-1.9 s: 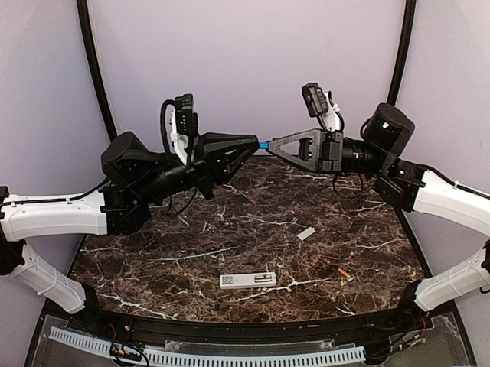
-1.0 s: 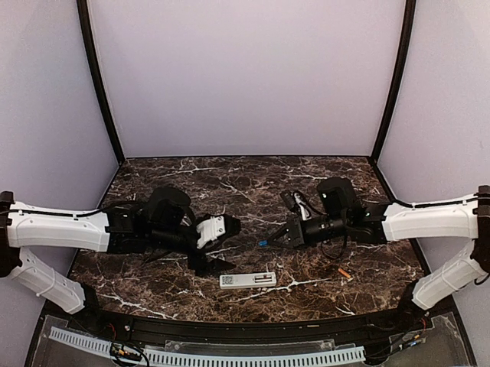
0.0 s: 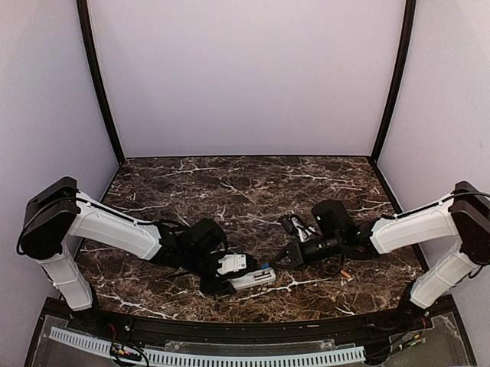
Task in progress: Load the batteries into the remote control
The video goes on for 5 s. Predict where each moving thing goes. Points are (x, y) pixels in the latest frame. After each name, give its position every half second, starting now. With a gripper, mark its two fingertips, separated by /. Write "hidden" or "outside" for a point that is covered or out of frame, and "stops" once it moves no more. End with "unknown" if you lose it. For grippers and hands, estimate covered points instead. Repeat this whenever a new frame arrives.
blue battery: (268, 265) (271, 271) (270, 277) (271, 278) (272, 275) (272, 275) (272, 275) (272, 275) hidden hidden hidden
white remote control: (249, 280) (253, 283) (257, 282) stops
robot's left gripper: (234, 278)/(235, 293) (239, 281)/(241, 292) (244, 281)/(246, 292) (243, 281)/(246, 291) (245, 280)/(248, 291) (245, 280)/(248, 291) (250, 278)/(254, 292) (265, 272)/(267, 278) stops
robot's right gripper: (271, 265)/(272, 265) (274, 271)/(275, 271) (272, 277)/(274, 277) (274, 273)/(275, 273) stops

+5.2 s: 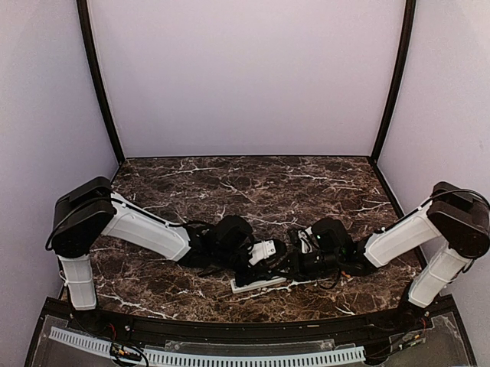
robot's left gripper: (269, 272)/(270, 279) (269, 273)/(270, 277) (269, 273)/(270, 278) (269, 274)/(270, 278) (269, 274)/(269, 278) (269, 274)/(269, 278) (269, 273)/(270, 274) (269, 272)/(269, 273) (258, 265)/(259, 270) (227, 227)/(240, 245) (215, 219)/(233, 236)
robot's right gripper: (273, 272)/(274, 273) (273, 272)/(274, 272) (273, 272)/(275, 273) (277, 271)/(282, 272) (280, 265)/(283, 266) (280, 269)/(280, 269) (278, 273)/(278, 273) (275, 273)/(275, 273) (274, 258)/(279, 258) (268, 257)/(272, 242) (291, 253)/(298, 238)

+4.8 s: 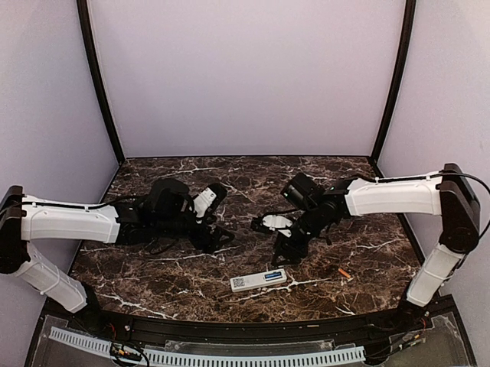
orange battery: (345, 273) hidden (345, 273) (345, 273) (344, 271) (312, 234) (270, 189) (254, 160) stops
robot's left gripper: (217, 220)/(233, 237) (214, 217)/(232, 235) (214, 217)/(232, 235) (214, 215)/(232, 234) (214, 215)/(231, 234) (215, 213)/(229, 234) (226, 214)/(237, 238) (234, 172)/(244, 185) (246, 165)/(254, 176) (250, 168)/(256, 179) (251, 168)/(253, 171)
robot's right gripper: (274, 263)/(277, 248) (327, 249)/(335, 232) (344, 277)/(351, 259) (345, 274)/(348, 267) (343, 271)/(344, 270) (316, 239)/(316, 237) (267, 192)/(268, 190) (253, 159)/(254, 159) (249, 163)/(250, 163) stops

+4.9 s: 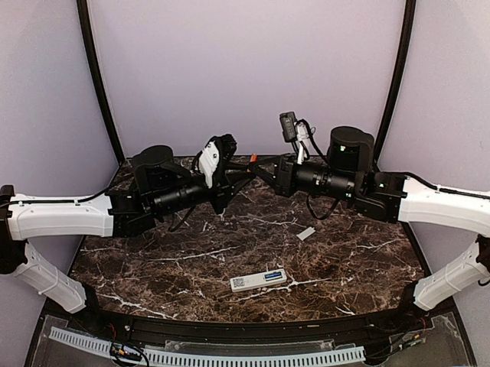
orange battery: (252, 163) (252, 163) (251, 174) (242, 179) (231, 176) (229, 164) (243, 142) (257, 129) (266, 127) stops
robot's left gripper: (252, 169)/(255, 174) (251, 168)/(253, 171) (249, 179)/(251, 182) (248, 191)/(249, 194) (227, 179)/(229, 181) (227, 170)/(229, 171) (240, 146)/(242, 147) (260, 134)/(262, 136) (265, 136)/(267, 137) (266, 135)/(268, 137) (262, 134)/(274, 143)
robot's right gripper: (250, 166)/(251, 166) (250, 166)/(252, 165) (256, 173)/(267, 162) (270, 182)/(280, 171) (287, 181)/(300, 174) (278, 159)/(290, 157) (270, 146)/(276, 142) (265, 125)/(267, 123) (266, 123)/(267, 122) stops

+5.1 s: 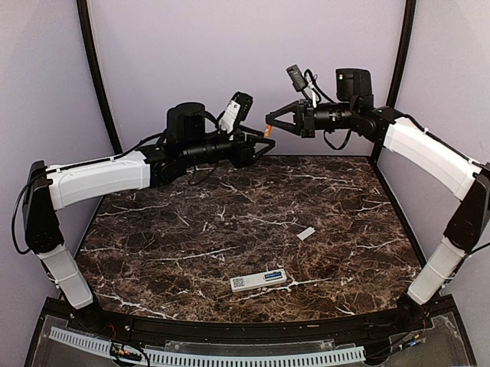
orange battery: (268, 130) (275, 133) hidden hidden (276, 128) (277, 129) (277, 138) (282, 166) (283, 205) (281, 234) (279, 257)
robot's left gripper: (264, 137)/(274, 145) (273, 138)/(278, 142) (277, 138)/(278, 139) (277, 133)/(279, 135) (278, 133)/(279, 135) (278, 133)/(279, 135) (274, 134)/(281, 140) (255, 194)/(265, 215) (244, 237)/(252, 260) (228, 269)/(231, 294) (229, 270)/(232, 293)
robot's right gripper: (267, 121)/(267, 120) (272, 132)/(272, 131) (271, 130)/(273, 126) (275, 124)/(277, 123) (273, 124)/(274, 123) (273, 126)/(274, 126) (274, 130)/(274, 129) (278, 156)/(279, 155) (279, 195)/(280, 194) (274, 235)/(274, 233) (272, 254)/(272, 252)

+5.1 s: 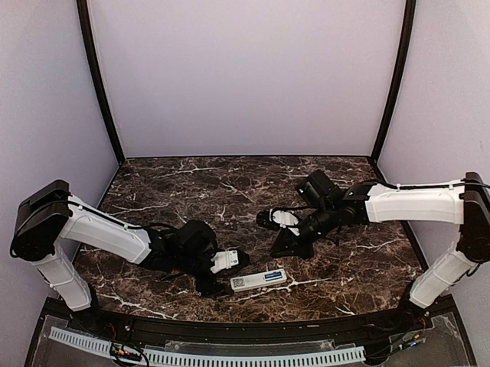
orange battery: (279, 260) (276, 269) (274, 277) (275, 277) (276, 277) (275, 278) (274, 279) (274, 279) (273, 280) (277, 287) (282, 293)
robot's left gripper: (230, 269)/(232, 293) (233, 265)/(237, 287) (229, 265)/(235, 288) (229, 265)/(235, 288) (229, 266)/(234, 289) (226, 266)/(232, 291) (224, 267)/(230, 293) (223, 267)/(228, 293) (222, 260)/(229, 287) stops
robot's right gripper: (272, 255)/(272, 253) (268, 265)/(268, 263) (267, 276)/(267, 274) (269, 276)/(269, 274) (269, 276)/(269, 274) (267, 277)/(267, 275) (265, 279)/(265, 276) (266, 281)/(267, 278) (267, 283)/(267, 277) (271, 291)/(270, 282) (271, 289)/(271, 278)

